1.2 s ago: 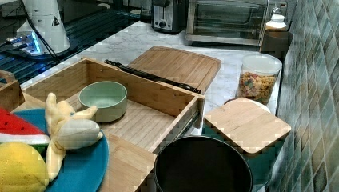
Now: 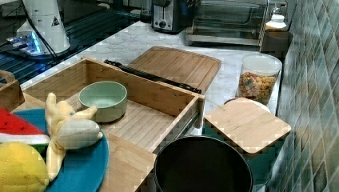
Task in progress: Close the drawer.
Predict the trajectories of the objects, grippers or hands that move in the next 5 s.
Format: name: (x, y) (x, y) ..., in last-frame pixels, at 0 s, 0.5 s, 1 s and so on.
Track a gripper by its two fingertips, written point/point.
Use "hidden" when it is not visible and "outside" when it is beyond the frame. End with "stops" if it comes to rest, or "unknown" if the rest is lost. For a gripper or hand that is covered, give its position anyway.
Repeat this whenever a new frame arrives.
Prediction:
wooden drawer with black handle: (118, 104) (118, 104) (118, 104) (118, 104) (118, 104) (116, 106) (108, 112) (100, 118) (78, 136) (58, 154) (58, 154)
light green bowl: (103, 101) (103, 101) (103, 101) (103, 101) (103, 101) (101, 102) (93, 107) (85, 113) hidden hidden hidden
black robot gripper: (185, 26)/(189, 25) (183, 47)/(187, 47) (181, 69)/(185, 68) (177, 79)/(180, 78) (170, 81)/(174, 80) (163, 84)/(167, 83) (153, 89)/(157, 88) (142, 94)/(146, 92) (122, 113)/(126, 111) (104, 130)/(108, 128) (104, 130)/(109, 128)

